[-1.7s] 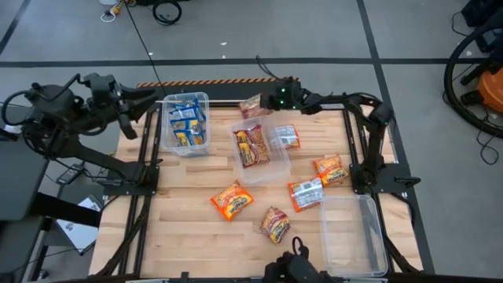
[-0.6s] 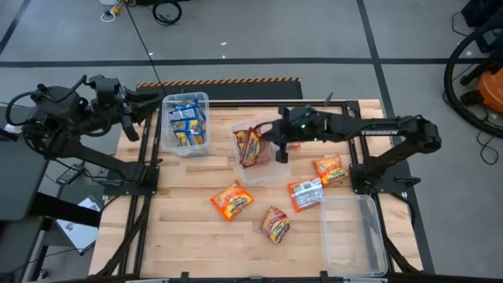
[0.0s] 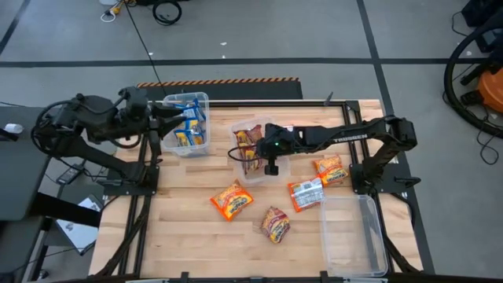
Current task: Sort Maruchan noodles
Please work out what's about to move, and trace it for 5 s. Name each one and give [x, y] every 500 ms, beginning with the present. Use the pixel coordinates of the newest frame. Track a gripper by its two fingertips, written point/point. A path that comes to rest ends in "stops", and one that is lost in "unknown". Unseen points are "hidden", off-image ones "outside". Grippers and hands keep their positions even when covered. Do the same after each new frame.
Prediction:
maroon noodle packet: [275, 225] [275, 225] [275, 225] [275, 225] [275, 225] [275, 224] [274, 220] [272, 216] [271, 212] [269, 201] [262, 176]
robot's left gripper: [184, 110]/[186, 117] [186, 117]/[188, 123] [187, 123]/[189, 130] [190, 124]/[191, 132] [188, 128]/[190, 136] [190, 130]/[192, 138] [190, 130]/[192, 138] [190, 130]/[192, 138] [190, 130]/[192, 138] [191, 129]/[192, 136] [192, 125]/[193, 133]
robot's right gripper: [255, 153]/[255, 153] [258, 152]/[258, 151] [254, 154]/[255, 148] [270, 228]/[266, 219] [275, 253]/[266, 240] [281, 249]/[273, 239] [277, 235]/[272, 225] [272, 233]/[268, 224] [270, 227]/[268, 224] [264, 215]/[264, 214] [258, 159]/[258, 158]

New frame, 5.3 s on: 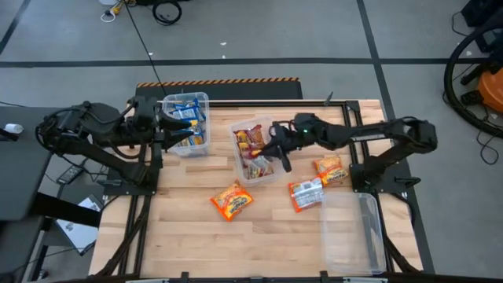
maroon noodle packet: [258, 159] [261, 166] [263, 166] [263, 166] [263, 166] [264, 165] [266, 166] [263, 167] [259, 170] stops
robot's right gripper: [258, 154]/[258, 153] [260, 166]/[258, 161] [260, 151]/[260, 143] [260, 156]/[260, 150] [259, 154]/[259, 154] [258, 154]/[258, 150] [288, 134]/[292, 126] [290, 162]/[295, 157] [295, 151]/[302, 149] [299, 138]/[305, 139] [296, 133]/[301, 135]

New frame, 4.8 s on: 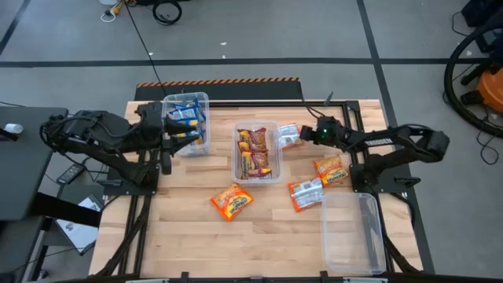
orange noodle packet: [287, 136] [287, 136] [286, 136] [288, 139] [302, 157] [316, 175] [337, 205] [347, 217] [343, 216] [339, 212] [335, 206]
robot's left gripper: [197, 129]/[199, 137] [197, 127]/[199, 135] [197, 127]/[199, 135] [198, 130]/[199, 138] [199, 135]/[201, 143] [222, 140]/[224, 148] [247, 139]/[251, 147] stops
robot's right gripper: [300, 132]/[305, 133] [293, 129]/[297, 131] [296, 131]/[298, 132] [294, 126]/[294, 126] [298, 121]/[298, 121] [316, 149]/[316, 149] [342, 200]/[342, 200] [348, 207]/[348, 207] [344, 205]/[344, 205] [335, 202]/[335, 201] [335, 199]/[336, 199]

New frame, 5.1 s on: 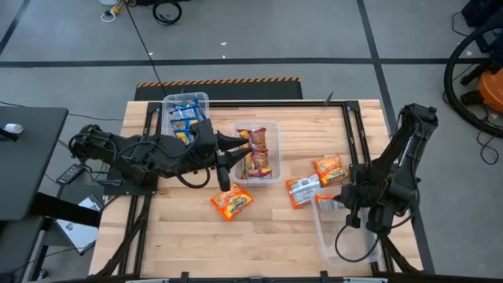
orange noodle packet: [304, 190] [304, 190] [304, 190] [304, 190] [304, 190] [304, 190] [306, 184] [308, 176] [314, 173] [324, 174] [334, 181]
robot's left gripper: [249, 140]/[252, 148] [249, 140]/[252, 148] [250, 143]/[253, 152] [252, 151]/[253, 161] [245, 182]/[244, 193] [236, 189]/[235, 200] [237, 182]/[237, 193] [239, 175]/[239, 186] [239, 176]/[239, 186] [239, 175]/[239, 185] [241, 161]/[243, 171]
robot's right gripper: [335, 199]/[335, 199] [338, 201]/[339, 200] [343, 198]/[344, 195] [335, 172]/[339, 168] [313, 163]/[320, 160] [313, 175]/[319, 172] [315, 172]/[321, 170] [314, 163]/[315, 163] [313, 153]/[313, 153] [317, 155]/[317, 155] [337, 170]/[337, 170]

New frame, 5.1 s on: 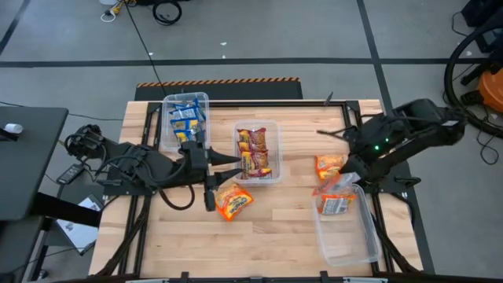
orange noodle packet: [336, 184] [342, 197] [362, 204] [358, 210] [350, 213] [340, 212] [336, 214] stops
robot's left gripper: [241, 159]/[243, 169] [241, 158]/[243, 168] [241, 159]/[243, 169] [242, 164]/[243, 174] [242, 165]/[244, 175] [242, 165]/[244, 175] [242, 165]/[244, 175] [242, 166]/[243, 175] [238, 170]/[239, 180] [217, 187]/[217, 197] [214, 180]/[214, 190]
robot's right gripper: [341, 175]/[341, 174] [354, 189]/[354, 189] [359, 205]/[359, 205] [354, 210]/[354, 210] [347, 207]/[347, 207] [327, 205]/[327, 205] [322, 206]/[322, 205] [322, 205]/[324, 200] [320, 168]/[328, 164] [324, 173]/[330, 168] [312, 174]/[317, 168]

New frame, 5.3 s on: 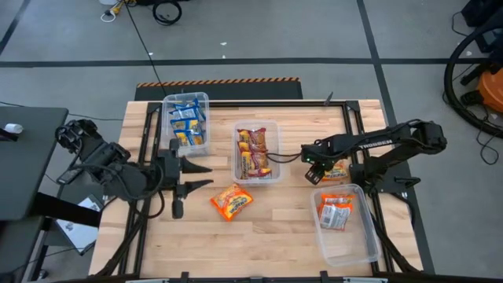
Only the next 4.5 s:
orange noodle packet: [331, 167] [331, 166] [329, 165] [317, 166] [304, 168] [315, 194] [336, 230] [339, 231] [339, 227] [338, 226]
robot's left gripper: [212, 172]/[213, 182] [212, 163]/[214, 172] [212, 163]/[214, 172] [213, 165]/[214, 175] [212, 175]/[212, 185] [198, 177]/[198, 186] [193, 185]/[194, 194] [200, 195]/[201, 203] [207, 196]/[208, 204] [219, 203]/[220, 211]
robot's right gripper: [315, 173]/[321, 167] [316, 171]/[320, 165] [318, 165]/[318, 165] [313, 157]/[313, 156] [300, 156]/[300, 155] [313, 200]/[313, 200] [346, 237]/[346, 237] [347, 240]/[347, 240] [340, 226]/[339, 226] [336, 218]/[335, 216]

